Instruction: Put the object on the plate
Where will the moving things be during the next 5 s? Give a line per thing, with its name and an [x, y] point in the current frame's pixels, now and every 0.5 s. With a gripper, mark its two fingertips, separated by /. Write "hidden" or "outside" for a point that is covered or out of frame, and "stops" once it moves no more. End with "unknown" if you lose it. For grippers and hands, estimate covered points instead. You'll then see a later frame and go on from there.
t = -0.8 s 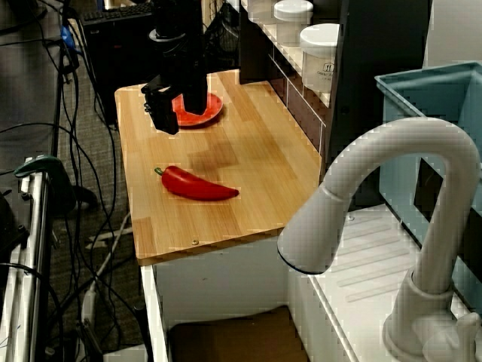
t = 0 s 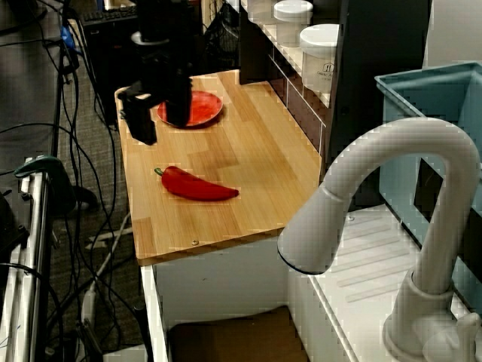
red chili pepper: [195, 186] [195, 186] [195, 186] [195, 186] [194, 183] [192, 166] [190, 111] [187, 77] [187, 88] [191, 102] [193, 106]
black robot gripper: [147, 143]/[178, 124] [157, 172]/[181, 150] [167, 182]/[188, 158] [176, 189]/[195, 164] [175, 192]/[192, 170] [173, 181]/[187, 161] [171, 126]/[184, 106] [170, 92]/[179, 74] [171, 102]/[180, 84] [179, 117]/[188, 95] [183, 119]/[193, 98]

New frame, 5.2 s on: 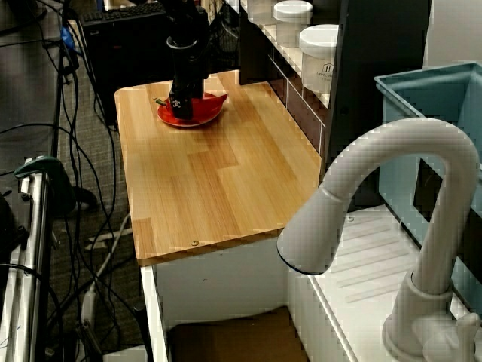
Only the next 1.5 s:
black robot gripper: [183, 118]/[194, 97] [180, 106]/[192, 88] [181, 100]/[193, 82] [181, 100]/[193, 82]

